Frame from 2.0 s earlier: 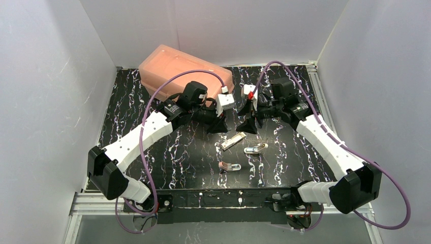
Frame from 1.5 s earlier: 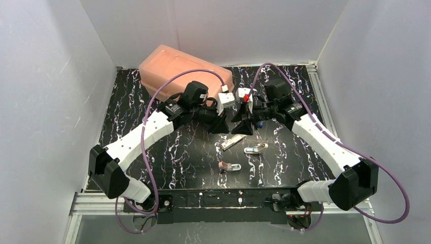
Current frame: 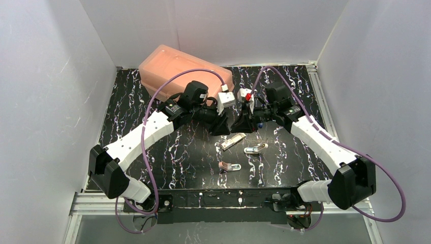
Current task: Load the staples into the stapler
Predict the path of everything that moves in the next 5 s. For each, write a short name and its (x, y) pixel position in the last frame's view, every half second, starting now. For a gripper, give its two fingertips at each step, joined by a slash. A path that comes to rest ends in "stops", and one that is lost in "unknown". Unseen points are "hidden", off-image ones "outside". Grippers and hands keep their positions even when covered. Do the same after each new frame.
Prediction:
silver staple strip: (230, 131) (231, 124) hidden hidden hidden hidden hidden hidden (236, 134) (240, 131) (239, 131)
robot's left gripper: (228, 126)/(230, 133) (225, 114)/(227, 132) (227, 108)/(228, 119) (229, 112)/(230, 119) (230, 114)/(230, 117) (231, 115)/(231, 116) (231, 115)/(231, 116) (231, 129)/(231, 129) (234, 133)/(234, 132) stops
robot's right gripper: (231, 130)/(231, 128) (232, 117)/(232, 116) (231, 116)/(231, 116) (232, 114)/(232, 114) (233, 114)/(233, 114) (233, 114)/(234, 114) (234, 114)/(236, 114) (240, 116)/(242, 110) (249, 126)/(249, 116) (242, 135)/(240, 123) (241, 134)/(240, 125)

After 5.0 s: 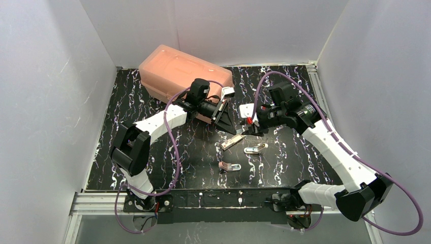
robot's left gripper: (237, 134)/(237, 133) (237, 134)/(237, 133) (237, 134)/(237, 133) (234, 135)/(237, 132) (213, 115)/(219, 118) (197, 105)/(208, 116) stops
robot's right gripper: (241, 134)/(240, 125) (240, 133)/(239, 127) (239, 133)/(239, 130) (239, 136)/(239, 133) (241, 155)/(241, 153) (235, 159)/(236, 157) (236, 162)/(237, 160) (236, 164)/(236, 162) stops

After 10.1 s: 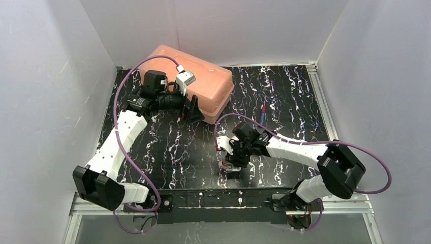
small pink stapler: (229, 166) (229, 166) (229, 166) (229, 166) (227, 165) (221, 160) (218, 154) stops
robot's left gripper: (193, 106)/(205, 117) (193, 105)/(205, 117) (190, 108)/(202, 120) (187, 111)/(199, 124) (181, 112)/(195, 125) (171, 116)/(186, 128) (162, 121)/(179, 133) (183, 133)/(190, 147) (197, 143)/(199, 154) (203, 145)/(203, 150) (205, 148)/(206, 154)
robot's right gripper: (234, 166)/(235, 158) (235, 166)/(236, 158) (234, 167)/(234, 157) (236, 171)/(236, 163) (232, 169)/(232, 164) (225, 163)/(225, 158) (224, 160)/(224, 150) (230, 155)/(230, 145) (233, 160)/(234, 153) stops

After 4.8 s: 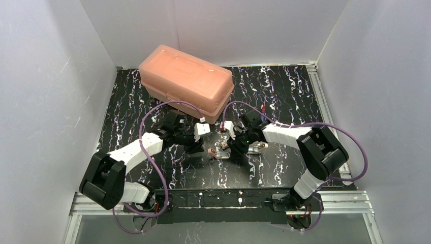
robot's left gripper: (203, 145)/(204, 150) (206, 150)/(207, 155) (213, 152)/(214, 155) (217, 153)/(217, 157) (216, 147)/(217, 159) (217, 148)/(217, 161) (219, 153)/(219, 160) (219, 153)/(218, 158) (226, 131)/(227, 136) stops
robot's right gripper: (231, 158)/(232, 153) (230, 156)/(232, 153) (229, 155)/(230, 153) (229, 155)/(230, 152) (235, 154)/(237, 149) (236, 153)/(238, 148) (238, 151)/(239, 146) (238, 147)/(242, 138) (234, 133)/(237, 128) (231, 130)/(235, 128) (231, 130)/(233, 130)

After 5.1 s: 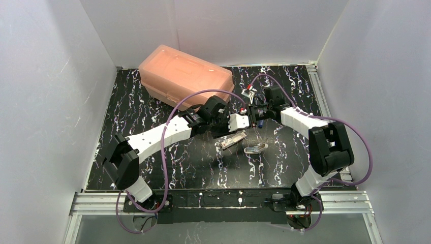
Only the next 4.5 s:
robot's left gripper: (227, 128)/(228, 133) (226, 126)/(227, 135) (224, 118)/(226, 135) (230, 123)/(231, 135) (229, 129)/(229, 135) (229, 125)/(230, 131) (231, 126)/(231, 132) (232, 125)/(232, 131) stops

